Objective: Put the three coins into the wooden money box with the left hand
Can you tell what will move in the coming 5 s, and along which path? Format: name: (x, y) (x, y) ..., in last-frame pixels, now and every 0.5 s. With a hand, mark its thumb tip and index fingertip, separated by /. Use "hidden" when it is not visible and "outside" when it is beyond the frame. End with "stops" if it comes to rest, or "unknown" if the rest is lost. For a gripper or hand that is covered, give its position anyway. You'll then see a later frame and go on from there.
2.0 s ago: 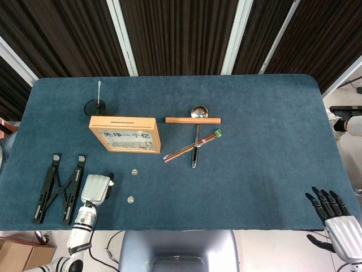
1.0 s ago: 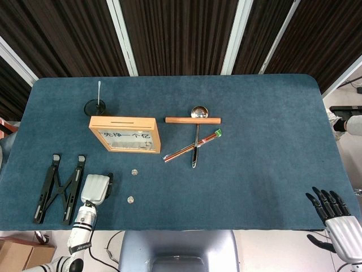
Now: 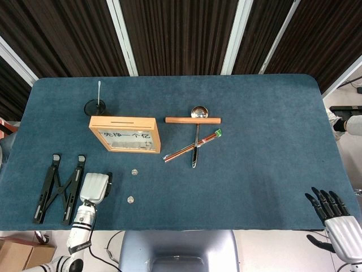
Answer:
silver coin: (109, 183) (104, 159) (111, 131) (122, 121) (122, 122) hidden hidden hidden hidden hidden hidden
left robot hand: (109, 184)/(110, 181) (104, 160)/(104, 157) (112, 132)/(112, 129) (124, 122)/(124, 119) (123, 123)/(123, 120) (125, 124)/(128, 108) (135, 160)/(139, 149) (140, 177)/(143, 168) (138, 178)/(140, 170) (135, 176)/(136, 170) (134, 176)/(135, 169)
right robot hand: (307, 235)/(305, 194) (307, 234)/(306, 192) (308, 232)/(308, 190) (311, 230)/(312, 189) (311, 230)/(313, 188) (312, 230)/(313, 188) (310, 233)/(310, 191) stops

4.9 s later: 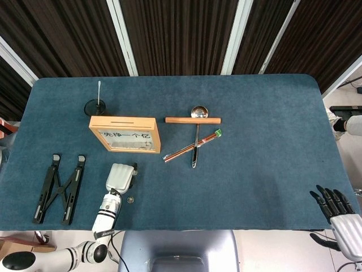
silver coin: (135, 172) (135, 172) (134, 172) (134, 173) (134, 174) (133, 172) (122, 149) (121, 126) (122, 121) hidden hidden
left robot hand: (134, 176)/(135, 169) (134, 175)/(135, 169) (133, 174)/(134, 170) (133, 174)/(134, 171) (133, 175)/(134, 172) (133, 173)/(133, 170) (123, 150)/(123, 147) (121, 128)/(121, 125) (122, 123)/(122, 120) (122, 124)/(123, 115) (128, 136)/(132, 120)

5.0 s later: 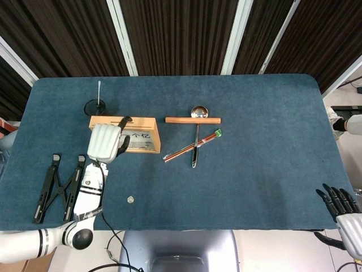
left robot hand: (128, 136)/(132, 120) (136, 199)/(141, 189) (134, 204)/(138, 196) (131, 205)/(134, 198) (129, 204)/(132, 197) (128, 204)/(132, 198) (128, 204)/(131, 198) (127, 204)/(129, 200) stops
right robot hand: (315, 232)/(316, 190) (309, 236)/(308, 194) stops

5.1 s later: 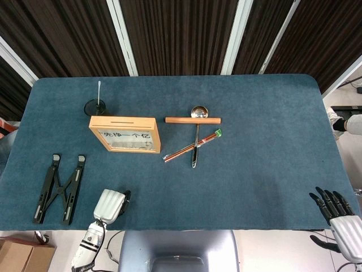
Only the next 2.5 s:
silver coin: (127, 201) (117, 157) (119, 116) (122, 118) stops
left robot hand: (127, 202)/(128, 199) (117, 158)/(118, 155) (119, 118)/(119, 115) (123, 120)/(123, 117) stops
right robot hand: (311, 236)/(309, 193) (311, 234)/(311, 191) (314, 231)/(316, 189) (316, 232)/(318, 189) stops

